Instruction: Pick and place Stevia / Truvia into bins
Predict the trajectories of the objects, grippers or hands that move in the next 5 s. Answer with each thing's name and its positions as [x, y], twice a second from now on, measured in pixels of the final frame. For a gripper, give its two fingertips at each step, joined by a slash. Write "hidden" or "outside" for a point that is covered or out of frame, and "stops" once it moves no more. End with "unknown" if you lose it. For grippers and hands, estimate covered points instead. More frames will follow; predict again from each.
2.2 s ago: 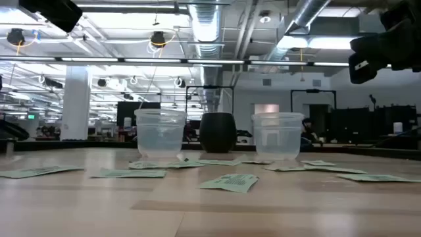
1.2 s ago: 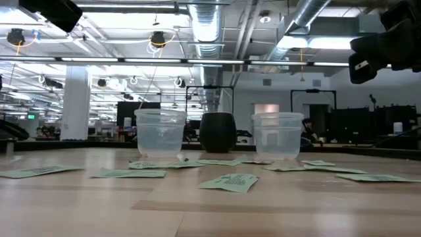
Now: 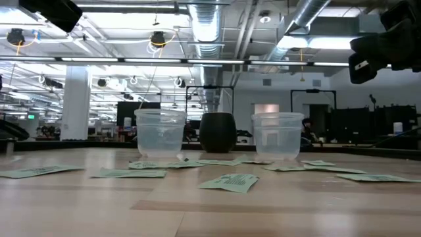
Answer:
robot's left gripper: [78, 18]/[78, 18] [78, 18]/[78, 18] outside [106, 11]/[106, 11] [87, 47]/[87, 47] [89, 53]/[89, 53] stops
robot's right gripper: [351, 47]/[351, 47] [351, 47]/[351, 47] [351, 47]/[351, 47] [351, 47]/[351, 47] [351, 47]/[351, 47] [351, 47]/[351, 47] [351, 47]/[351, 47] [351, 46]/[351, 46] [354, 8]/[354, 8] outside [347, 8]/[347, 8]

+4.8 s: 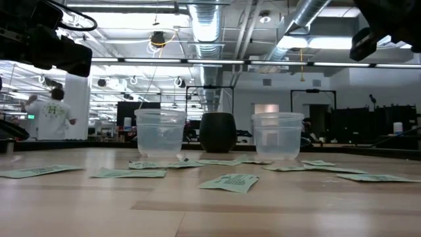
robot's right gripper: [354, 1]/[354, 1] [332, 27]/[332, 27] [329, 42]/[329, 42] [331, 44]/[328, 50] [327, 49]/[322, 54] [324, 81]/[319, 85] [327, 106]/[321, 109] [323, 118]/[317, 120] [319, 129]/[312, 129] [326, 151]/[319, 149] [330, 159]/[321, 156]

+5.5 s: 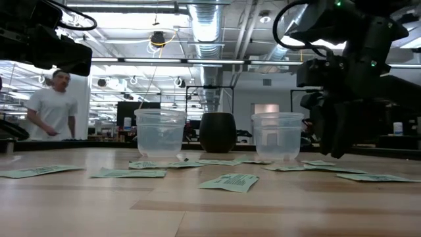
green sweetener packet: [318, 163] [318, 163] [318, 163] [318, 163] [318, 163] [319, 162] [320, 161] [323, 163] [323, 147] [307, 109] [291, 107]
robot's right gripper: [336, 156]/[326, 153] [342, 156]/[330, 153] [338, 158]/[325, 155] [338, 169]/[325, 165] [339, 173]/[326, 168] [334, 172]/[328, 170] [331, 171]/[331, 171] [331, 160]/[331, 160] [330, 145]/[330, 145] [309, 104]/[309, 104] [282, 96]/[282, 96]

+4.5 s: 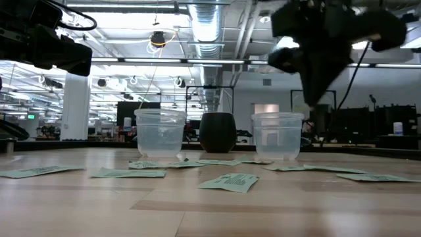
green sweetener packet: [307, 109] [291, 107] [276, 105] [277, 103] [278, 116] [279, 147] [279, 155] stops
robot's right gripper: [309, 104]/[309, 104] [282, 96]/[282, 96] [280, 101]/[280, 101] [284, 97]/[284, 97] [285, 97]/[282, 98] [299, 95]/[295, 98] [324, 113]/[318, 115] [333, 133]/[326, 135] [335, 131]/[328, 133] [344, 140]/[325, 144] [353, 168]/[334, 168]

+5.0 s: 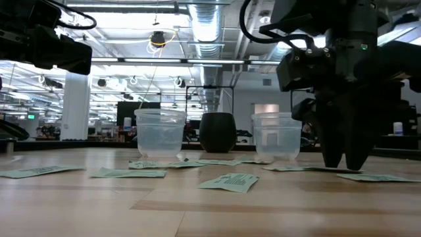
green sweetener packet: [332, 169] [333, 170] [328, 167] [342, 166] [337, 130] [294, 110] [282, 109] [278, 144] [278, 153] stops
green sweetener packet: [287, 169] [287, 169] [285, 168] [298, 167] [305, 167] stops
robot's right gripper: [353, 168]/[334, 168] [347, 171]/[332, 170] [331, 169]/[327, 169] [341, 168]/[341, 168] [348, 130]/[348, 130] [287, 101]/[287, 101] [285, 106]/[284, 106] [288, 105]/[285, 105] [301, 101]/[298, 102] [375, 157]/[366, 156] [403, 167]/[389, 165]

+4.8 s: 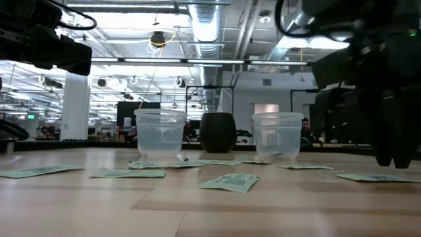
green sweetener packet: [376, 178] [376, 178] [376, 178] [373, 176] [366, 172] [363, 170] [360, 139] [298, 105] [286, 103] [274, 101] [273, 110]
robot's right gripper: [398, 166]/[385, 164] [403, 167]/[389, 165] [408, 169]/[379, 167] [405, 183]/[368, 178] [395, 189]/[373, 185] [390, 178]/[379, 176] [364, 140]/[363, 140] [302, 107]/[302, 107] [280, 100]/[279, 100] stops

